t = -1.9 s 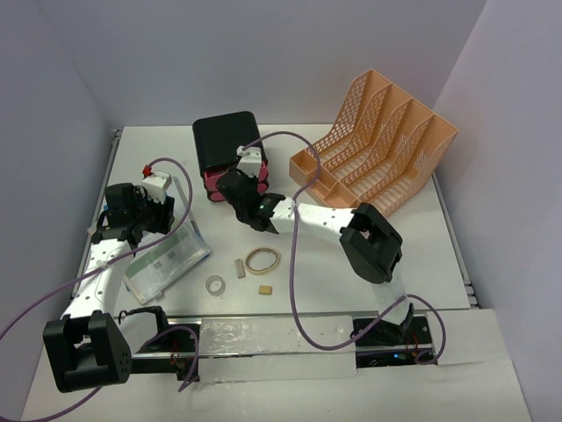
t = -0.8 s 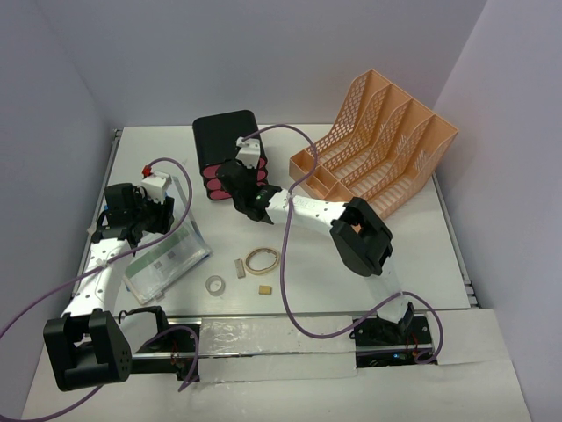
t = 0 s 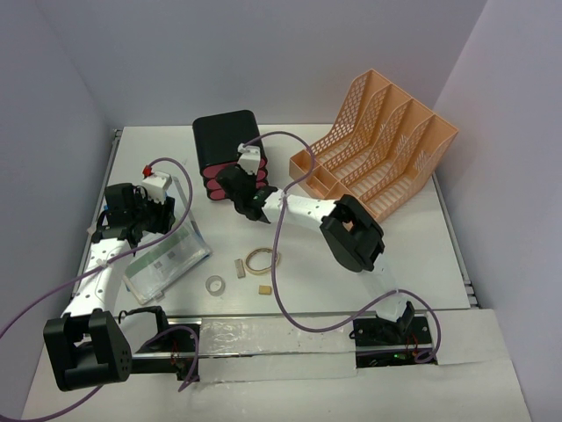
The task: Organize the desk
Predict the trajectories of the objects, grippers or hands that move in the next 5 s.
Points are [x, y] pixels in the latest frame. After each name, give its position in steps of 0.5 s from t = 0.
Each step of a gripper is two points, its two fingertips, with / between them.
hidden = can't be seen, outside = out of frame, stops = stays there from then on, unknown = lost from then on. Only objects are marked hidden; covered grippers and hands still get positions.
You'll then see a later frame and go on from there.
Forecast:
pink middle drawer: [236, 178] [236, 177] [236, 182] [238, 191] stops
robot's left gripper: [158, 213]/[174, 219] [158, 213]/[174, 219] [158, 213]/[174, 219] [158, 213]/[174, 219] [158, 213]/[174, 219] [159, 214]/[175, 219] [147, 220]/[170, 228] [135, 233]/[163, 239] stops
robot's right gripper: [233, 184]/[244, 185] [233, 182]/[243, 183] [233, 185]/[242, 186] [240, 214]/[250, 214] [239, 223]/[253, 221] [242, 272]/[257, 262] [255, 298]/[267, 284] [256, 295]/[260, 290] [249, 273]/[251, 271] [247, 168]/[250, 167] [253, 176]/[256, 176]

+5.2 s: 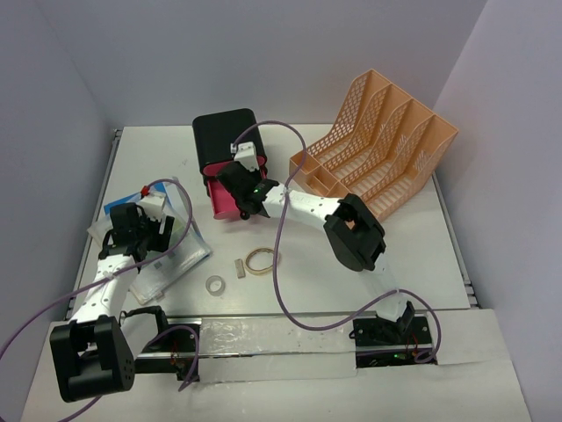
robot's right gripper: [256, 184]/[258, 184] [245, 189]/[256, 186] [228, 194]/[240, 190] [220, 240]/[232, 233] [235, 268]/[244, 263] [236, 269]/[245, 264] [236, 272]/[245, 267] [235, 267]/[244, 262] [233, 268]/[239, 264] [233, 251]/[235, 250] [236, 172]/[239, 171]

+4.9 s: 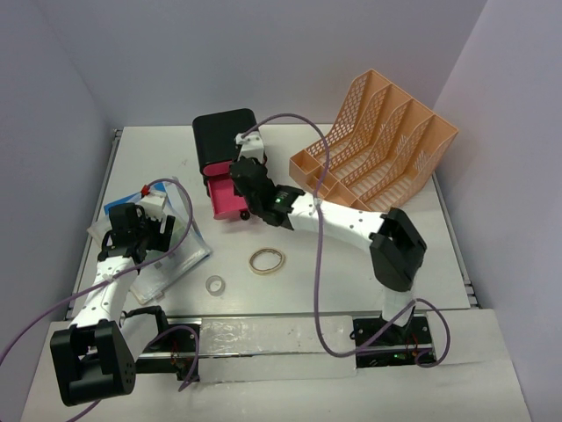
pink middle drawer: [239, 193] [239, 193] [239, 193] [239, 193] [238, 192] [238, 191] [236, 185] [235, 177] stops
yellow eraser: hidden hidden hidden [256, 191] [255, 189] [254, 187] [251, 177] hidden hidden hidden hidden
grey eraser: hidden hidden hidden [241, 198] [240, 196] [240, 193] [237, 180] hidden hidden hidden hidden
robot's right gripper: [237, 174]/[241, 174] [235, 186]/[239, 185] [232, 192]/[245, 189] [251, 221]/[258, 221] [243, 226]/[251, 227] [241, 219]/[246, 219] [238, 201]/[243, 202] [235, 183]/[240, 185] [235, 186]/[244, 191] [236, 194]/[245, 202] [236, 188]/[244, 196]

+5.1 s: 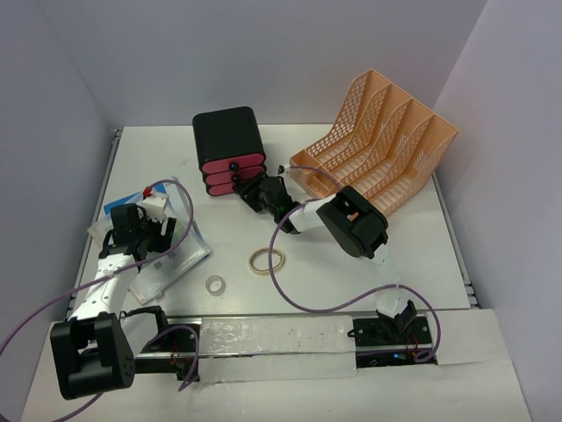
pink bottom drawer: [236, 186] [236, 186] [237, 188] [241, 195] [243, 200] stops
large beige tape roll: [266, 261] [266, 261] [266, 261] [266, 261] [266, 261] [266, 261] hidden hidden hidden [248, 199] hidden
robot's right gripper: [235, 187]/[242, 195] [236, 186]/[242, 193] [237, 188]/[241, 193] [244, 203]/[248, 208] [246, 212]/[250, 217] [246, 216]/[257, 224] [229, 259]/[246, 252] [256, 271]/[262, 267] [249, 254]/[249, 254] [232, 194]/[232, 194] [228, 201]/[228, 201]

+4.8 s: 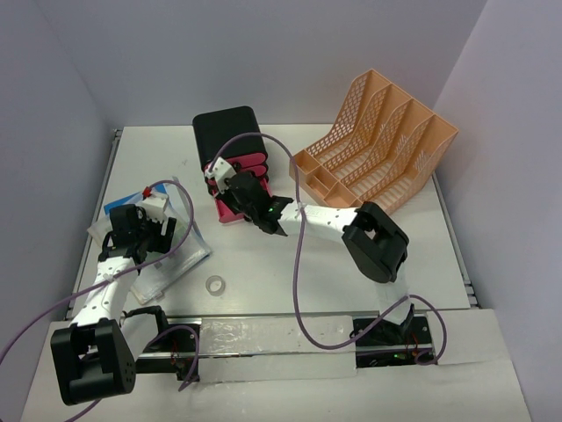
robot's left gripper: [143, 231]/[169, 238] [143, 232]/[169, 239] [143, 232]/[169, 239] [152, 232]/[173, 241] [205, 253]/[215, 275] [211, 264]/[216, 278] [214, 265]/[214, 265] [229, 190]/[229, 190] [222, 193]/[222, 193] [227, 202]/[227, 202] [223, 201]/[228, 207]
robot's right gripper: [227, 193]/[227, 193] [234, 206]/[234, 206] [237, 212]/[240, 209] [236, 211]/[248, 199] [261, 212]/[278, 204] [272, 220]/[289, 214] [276, 222]/[293, 217] [278, 222]/[295, 219] [281, 227]/[298, 223] [281, 228]/[297, 224] [271, 230]/[287, 226]

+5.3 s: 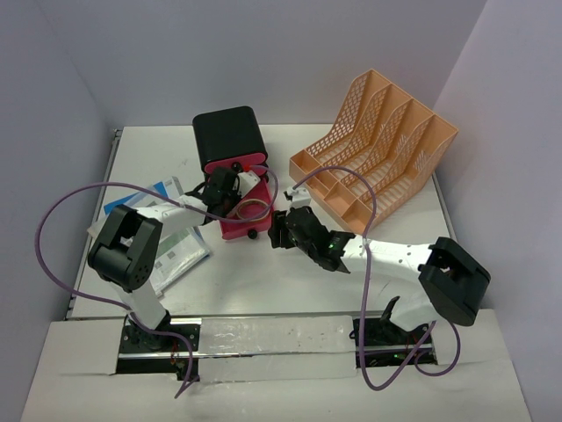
pink bottom drawer: [245, 209] [243, 209] [243, 209] [243, 209] [242, 206] [240, 200] [239, 193] [238, 190] stops
large beige tape roll: [252, 210] [252, 210] [252, 210] [252, 210] [249, 204] [246, 194] [244, 182] hidden hidden hidden hidden
small clear tape roll: hidden hidden hidden [227, 207] [226, 200] [225, 195] hidden hidden hidden hidden hidden
robot's left gripper: [220, 200]/[225, 205] [218, 196]/[224, 201] [220, 180]/[229, 188] [167, 194]/[180, 199] [164, 196]/[177, 202] stops
robot's right gripper: [269, 232]/[285, 228] [268, 233]/[284, 229] [256, 247]/[268, 246] [245, 242]/[256, 243] [240, 226]/[251, 227] [242, 213]/[253, 215] [240, 199]/[250, 203] [240, 190]/[248, 195] [241, 182]/[249, 188] [244, 181]/[249, 185] [251, 187]/[253, 189]

